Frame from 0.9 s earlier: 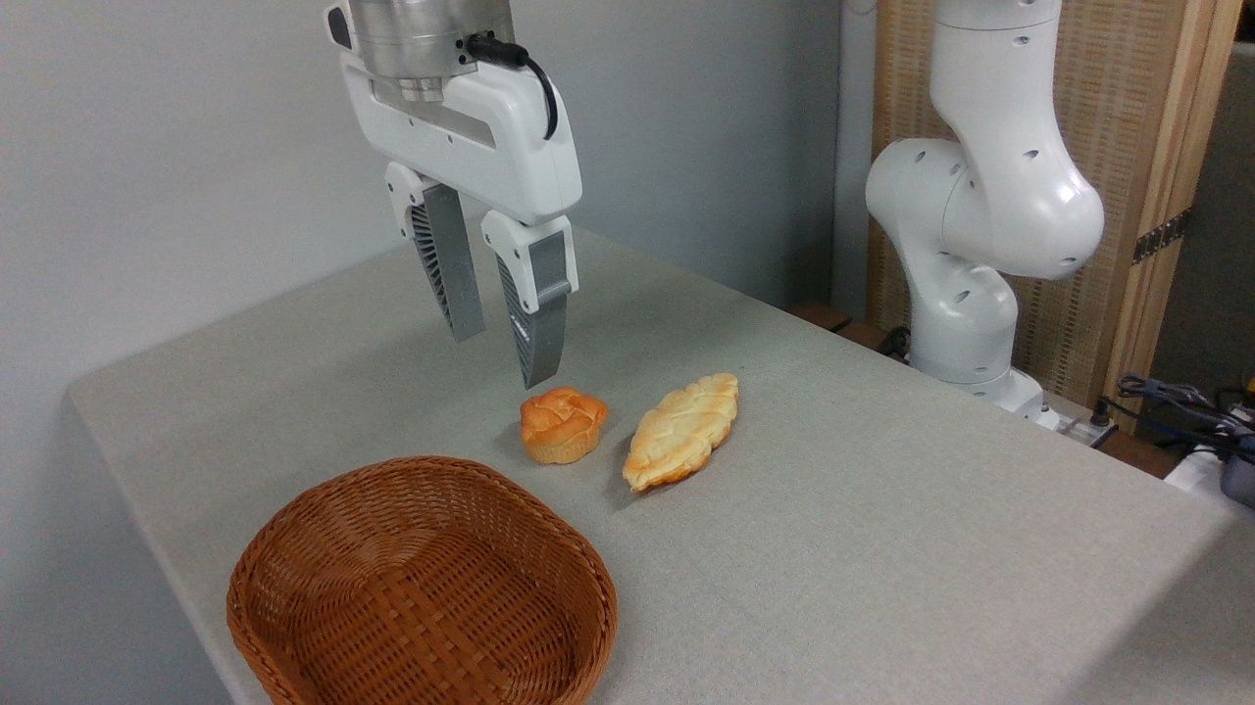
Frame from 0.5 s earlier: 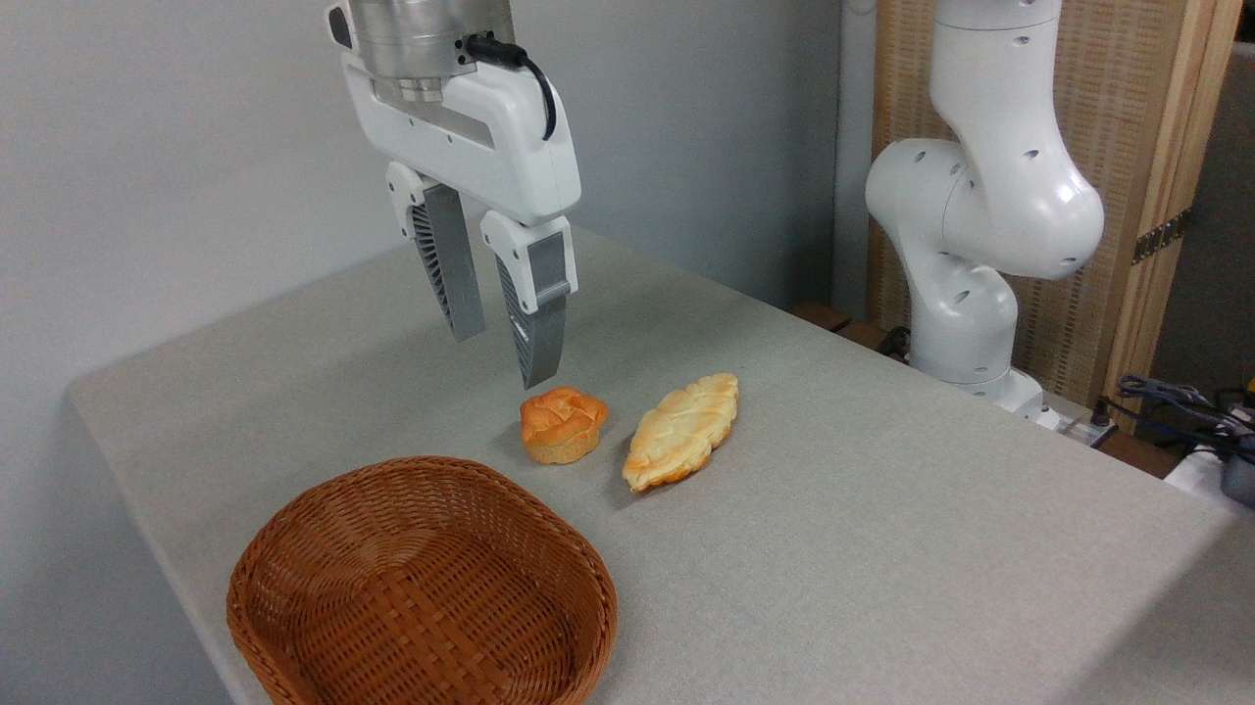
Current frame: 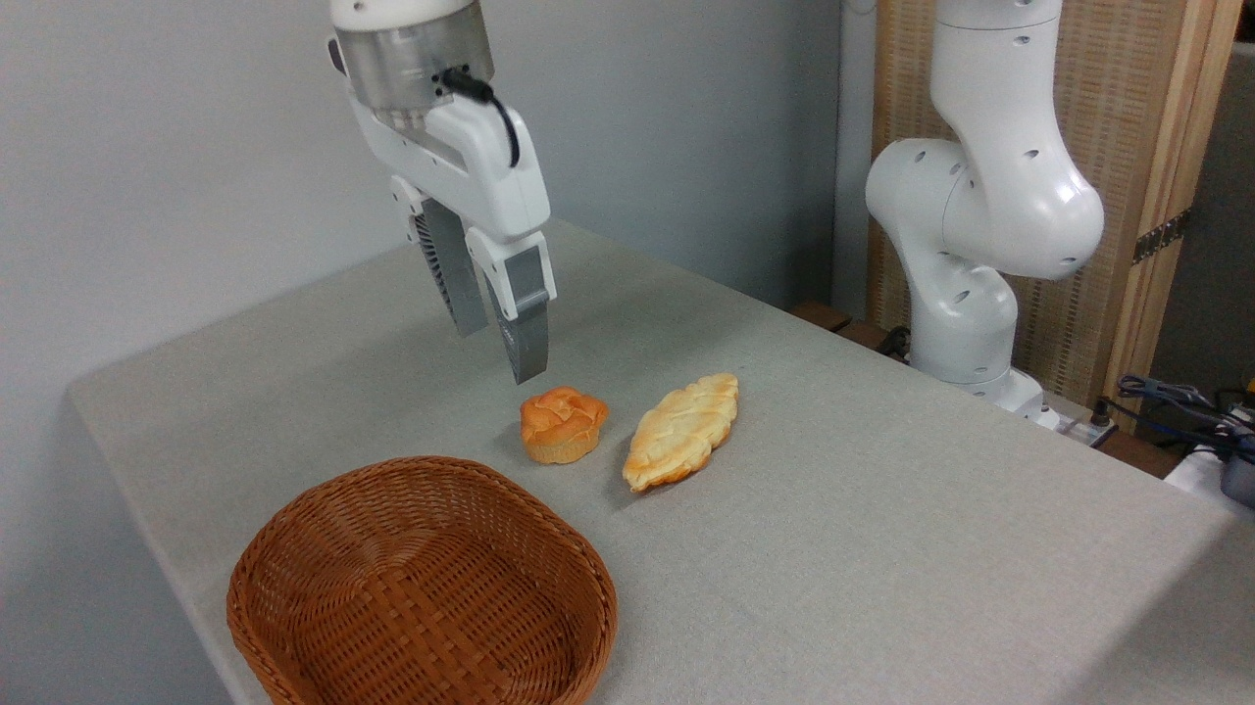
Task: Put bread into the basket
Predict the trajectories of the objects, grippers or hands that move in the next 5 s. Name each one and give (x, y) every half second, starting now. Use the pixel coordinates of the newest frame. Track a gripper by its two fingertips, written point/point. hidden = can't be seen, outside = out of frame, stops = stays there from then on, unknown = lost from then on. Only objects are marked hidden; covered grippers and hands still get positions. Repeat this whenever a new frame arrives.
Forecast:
round orange bread roll: (563, 425) (563, 425) (563, 425) (560, 417) (559, 415) (559, 415) (549, 409) (538, 401) (438, 398) (368, 456) (355, 494)
white gripper with gray fingers: (531, 376)/(475, 329) (556, 392)/(520, 349) (569, 436)/(545, 389) (569, 450)/(557, 418) (569, 452)/(560, 428) (569, 452)/(561, 429) (555, 434)/(548, 412) (539, 410)/(531, 392) (440, 405)/(429, 388) (369, 465)/(363, 446) (402, 453)/(385, 427)

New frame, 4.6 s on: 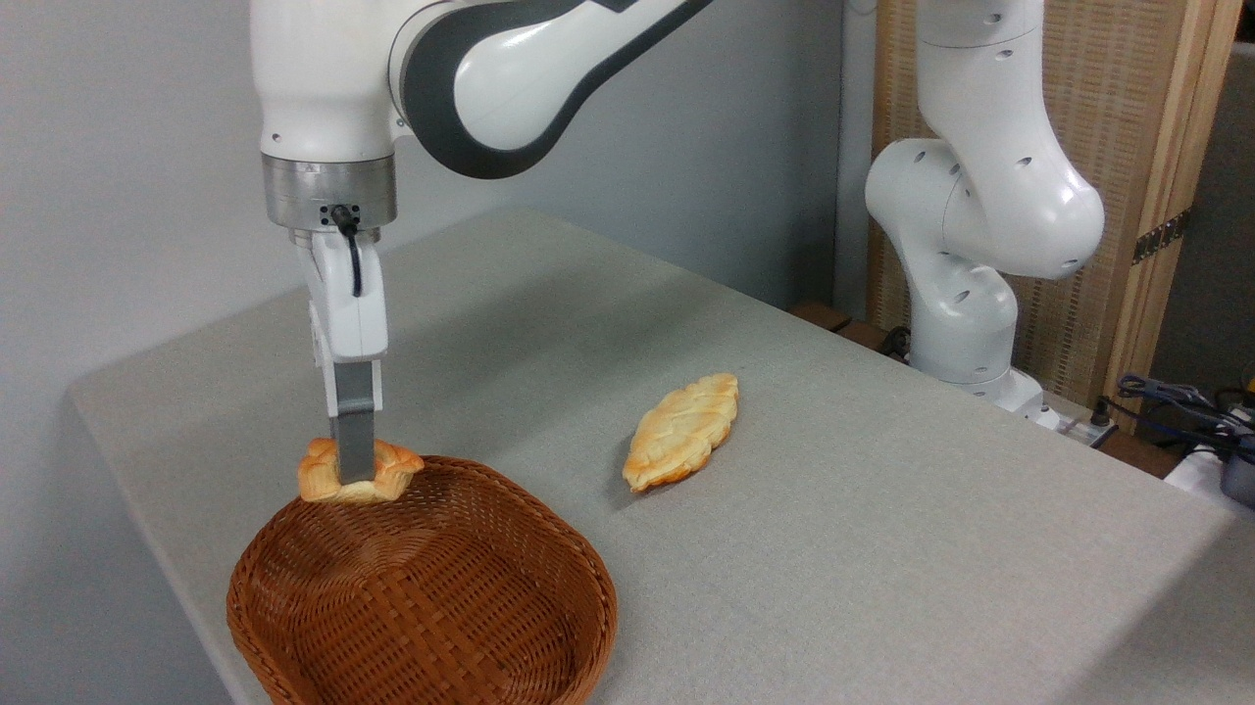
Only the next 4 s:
round orange bread roll: (357, 470) (355, 500) (353, 530) (351, 560) stops
white gripper with gray fingers: (357, 480)/(353, 460) (413, 446)/(393, 418) (469, 412)/(434, 377) (526, 378)/(475, 335) (569, 370)/(500, 327) (559, 374)/(492, 329) (553, 372)/(490, 327) (547, 375)/(484, 328) (533, 374)/(471, 327)

